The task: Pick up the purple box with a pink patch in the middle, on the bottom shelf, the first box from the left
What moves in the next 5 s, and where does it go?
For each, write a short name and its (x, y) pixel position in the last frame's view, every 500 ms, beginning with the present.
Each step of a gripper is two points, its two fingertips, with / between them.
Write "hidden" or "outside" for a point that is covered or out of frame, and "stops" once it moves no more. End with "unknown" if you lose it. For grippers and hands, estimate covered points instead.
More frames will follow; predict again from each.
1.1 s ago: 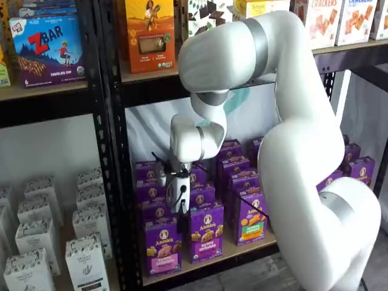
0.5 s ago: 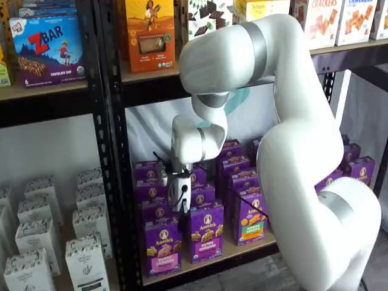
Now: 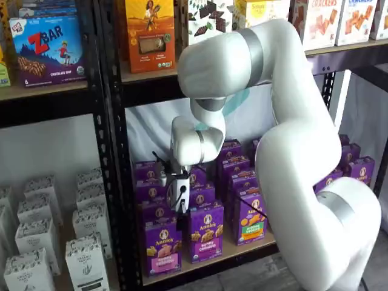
white gripper with black fingers: (181, 231)/(176, 218) (179, 233)/(175, 219) (177, 237)/(173, 223) (175, 241)/(171, 227) (174, 244)/(170, 230) (173, 245)/(169, 232) (172, 246)/(169, 234) (171, 246)/(169, 237) (171, 245)/(169, 238) (172, 242)/(170, 236) (175, 239)/(173, 233)

